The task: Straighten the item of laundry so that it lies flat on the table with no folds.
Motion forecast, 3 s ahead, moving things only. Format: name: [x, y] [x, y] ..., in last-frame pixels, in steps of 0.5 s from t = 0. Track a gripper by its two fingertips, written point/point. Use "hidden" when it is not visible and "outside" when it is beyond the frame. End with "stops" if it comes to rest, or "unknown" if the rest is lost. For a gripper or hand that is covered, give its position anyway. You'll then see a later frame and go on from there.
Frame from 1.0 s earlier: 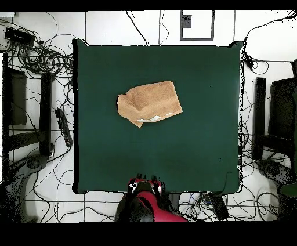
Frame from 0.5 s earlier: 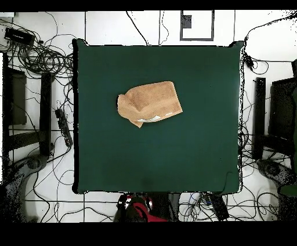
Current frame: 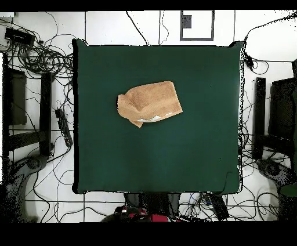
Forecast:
gripper: [130, 207]/[139, 209] [126, 218]/[135, 220] [127, 216]/[136, 218] [127, 215]/[137, 217] [127, 216]/[137, 218] [131, 217]/[141, 218] [137, 176]/[148, 177]

